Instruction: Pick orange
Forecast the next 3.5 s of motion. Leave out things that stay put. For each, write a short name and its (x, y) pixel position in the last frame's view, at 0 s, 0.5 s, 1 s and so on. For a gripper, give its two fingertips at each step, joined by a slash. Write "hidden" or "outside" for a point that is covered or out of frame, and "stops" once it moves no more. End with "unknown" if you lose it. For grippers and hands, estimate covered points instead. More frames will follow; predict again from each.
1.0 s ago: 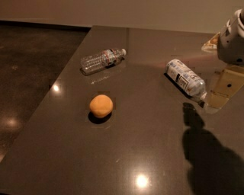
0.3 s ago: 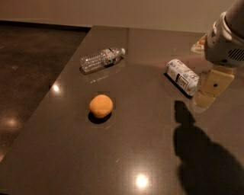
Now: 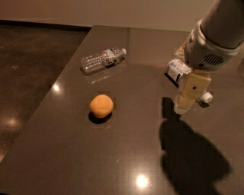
orange: (101, 106) (101, 106) (101, 106) (101, 106) (101, 106) (101, 105) (100, 101) (99, 97)
robot gripper: (180, 112)/(177, 54) (153, 119)/(152, 65) (128, 128)/(129, 75) (115, 130)/(117, 78) (107, 129)/(109, 79) (101, 126)/(103, 81) (100, 118)/(101, 83) (98, 110)/(100, 86)

